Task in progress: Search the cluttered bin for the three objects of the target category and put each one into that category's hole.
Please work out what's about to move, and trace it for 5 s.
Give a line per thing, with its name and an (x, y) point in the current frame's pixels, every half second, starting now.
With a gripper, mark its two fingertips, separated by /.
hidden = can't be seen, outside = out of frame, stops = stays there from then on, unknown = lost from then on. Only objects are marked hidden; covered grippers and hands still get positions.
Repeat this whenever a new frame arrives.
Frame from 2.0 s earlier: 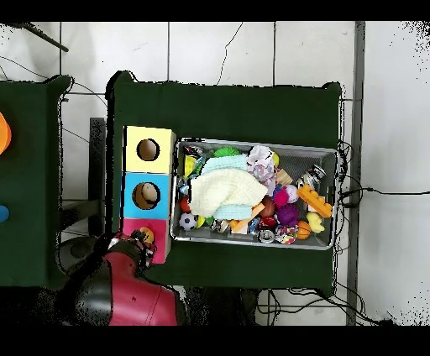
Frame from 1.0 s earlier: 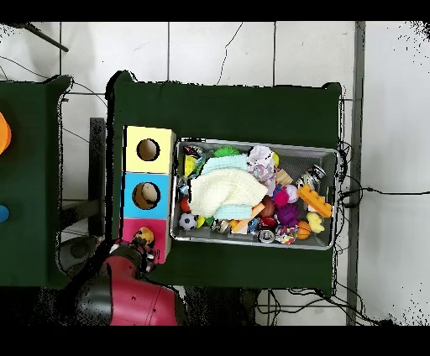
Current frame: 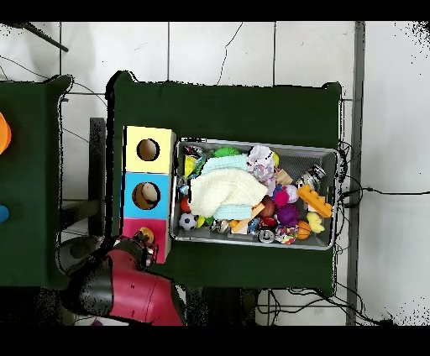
gripper: (148, 234)/(148, 234) (150, 233)/(150, 233) (150, 235)/(150, 235) (150, 234)/(150, 234) (151, 233)/(151, 233) (152, 236)/(152, 236) (156, 236)/(156, 236) (141, 250)/(141, 250) (135, 257)/(135, 257) (175, 234)/(175, 234) (196, 228)/(196, 228)

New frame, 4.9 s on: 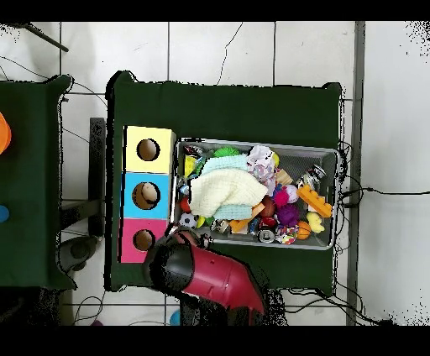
gripper: (194, 229)/(194, 229) (206, 223)/(206, 223) (222, 224)/(222, 224) (235, 236)/(235, 236) (227, 245)/(227, 245) (221, 260)/(221, 260) (226, 266)/(226, 266) (227, 265)/(227, 265) stops

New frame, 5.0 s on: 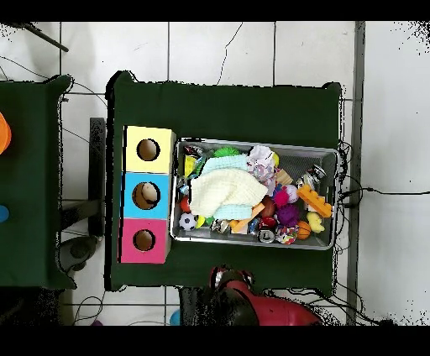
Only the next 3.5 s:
gripper: (229, 265)/(229, 265) (236, 266)/(236, 266) (239, 261)/(241, 261) (234, 258)/(247, 260) (233, 257)/(246, 258) (226, 250)/(239, 251) stops

